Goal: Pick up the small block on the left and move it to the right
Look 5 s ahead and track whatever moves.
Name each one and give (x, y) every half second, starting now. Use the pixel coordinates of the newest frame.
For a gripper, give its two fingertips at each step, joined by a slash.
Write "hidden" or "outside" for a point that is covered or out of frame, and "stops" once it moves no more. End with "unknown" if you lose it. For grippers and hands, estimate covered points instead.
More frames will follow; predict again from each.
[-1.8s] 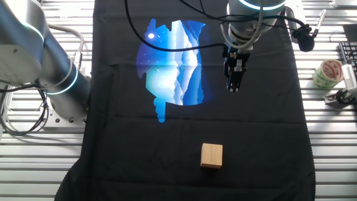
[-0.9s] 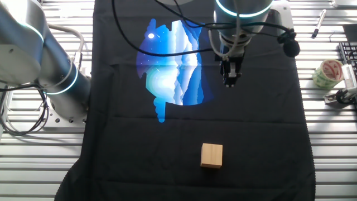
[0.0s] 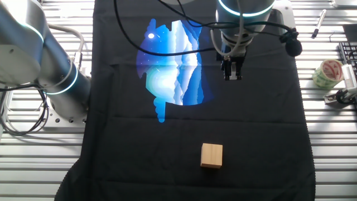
black two-finger gripper: (227, 79)/(239, 78) (222, 83)/(234, 82) (216, 91)/(229, 90) (212, 99)/(224, 98) (209, 104)/(221, 104) (207, 109)/(219, 109) (205, 115)/(217, 114) (206, 118)/(216, 118) (207, 121)/(216, 120) (209, 123)/(215, 123) (209, 127)/(214, 126)

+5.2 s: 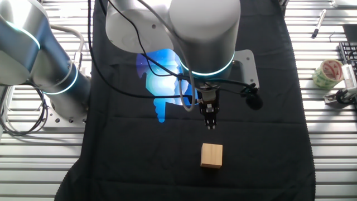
black two-finger gripper: (209, 128)/(214, 127) (208, 128)/(212, 128) (206, 128)/(210, 127) (206, 127)/(211, 126) (208, 126)/(213, 126) (205, 125)/(210, 125) (203, 125)/(208, 125) stops

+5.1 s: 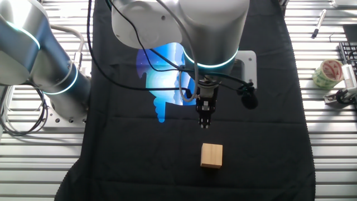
black two-finger gripper: (202, 127)/(207, 127) (202, 129)/(206, 130) (200, 139)/(205, 139) (201, 148)/(206, 148) (203, 155)/(208, 155) (205, 163)/(210, 163) (207, 166)/(212, 166) (209, 166)/(213, 166) (210, 166)/(215, 166) (212, 164)/(217, 164) (213, 162)/(218, 161)

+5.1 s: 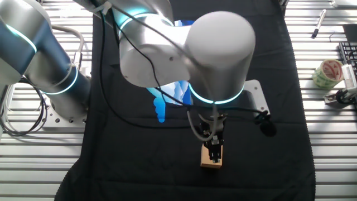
black two-finger gripper: (214, 161)/(219, 161) (210, 162)/(215, 162) (209, 166)/(214, 166) (209, 166)/(214, 166) (209, 166)/(214, 166) (208, 166)/(213, 166) (209, 170)/(214, 170) (211, 174)/(215, 174) (213, 176)/(218, 176) (215, 178)/(219, 178) (215, 180)/(219, 180)

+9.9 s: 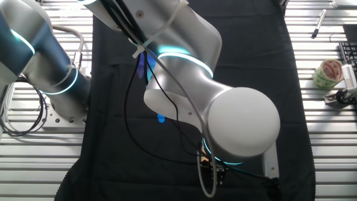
black two-finger gripper: (216, 183)/(221, 183) (215, 183)/(220, 183) (214, 181)/(219, 181) (213, 182)/(218, 182) (213, 179)/(218, 179) (213, 178)/(218, 179) (213, 177)/(218, 177) (213, 176)/(217, 176) stops

